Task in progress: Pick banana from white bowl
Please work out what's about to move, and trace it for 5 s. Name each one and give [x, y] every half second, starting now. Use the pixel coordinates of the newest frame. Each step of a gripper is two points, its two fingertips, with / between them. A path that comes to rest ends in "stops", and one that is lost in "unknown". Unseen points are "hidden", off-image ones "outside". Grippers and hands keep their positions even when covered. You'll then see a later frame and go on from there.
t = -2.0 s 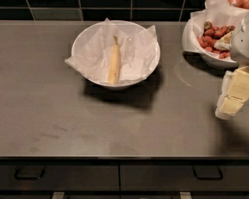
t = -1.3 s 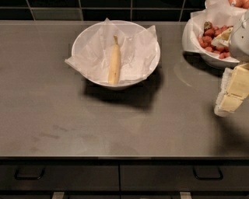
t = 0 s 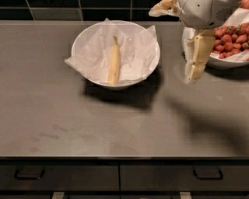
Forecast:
robot gripper: [149, 14]/[188, 83] [141, 12]/[183, 78] [126, 2]/[174, 61] [119, 0]/[164, 53] [116, 0]/[160, 51] [104, 0]/[146, 50] [84, 7]/[124, 54] [83, 11]/[123, 57] [81, 16]/[121, 59] [83, 19]/[124, 62] [86, 23]/[126, 65]

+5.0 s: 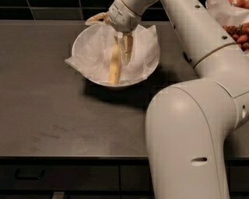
yellow banana: [115, 62] [115, 62] [115, 62] [111, 64] [109, 66] stops
white bowl: [116, 54] [116, 54] [116, 54] [112, 56] [109, 57] stops
white paper liner: [114, 56] [114, 56] [114, 56] [110, 57] [107, 58] stops
robot gripper: [86, 23]/[126, 65] [80, 27]/[120, 67] [76, 35]/[116, 72] [77, 37]/[115, 74] [78, 38]/[115, 75] [80, 41]/[116, 76] [84, 43]/[118, 75] [88, 42]/[120, 74] [96, 40]/[127, 71] [99, 40]/[130, 70] [101, 41]/[131, 70]

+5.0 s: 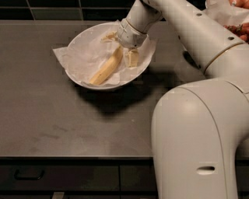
robot gripper: [101, 41]/[131, 70] [101, 41]/[131, 69] [100, 41]/[131, 69] [98, 40]/[128, 70] [95, 38]/[125, 71] [96, 43]/[123, 74] [98, 48]/[121, 77] [96, 49]/[119, 79] [95, 49]/[119, 80] [95, 49]/[119, 80] [96, 55]/[116, 79]

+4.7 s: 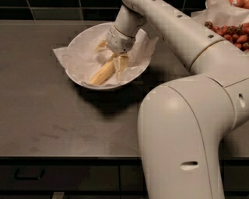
yellow banana: [109, 65] [109, 66] [109, 66] [111, 64] [113, 62] [115, 58] [117, 52] [120, 51] [121, 51] [121, 50] [123, 47]
robot gripper: [95, 50]/[119, 80] [97, 57]/[114, 79] [100, 65]/[110, 77] [104, 61]/[113, 74] [108, 58]/[117, 70] [112, 53]/[119, 65] [115, 46]/[121, 60] [118, 43]/[124, 59] [119, 43]/[124, 59] [119, 41]/[124, 58] [121, 39]/[127, 56]

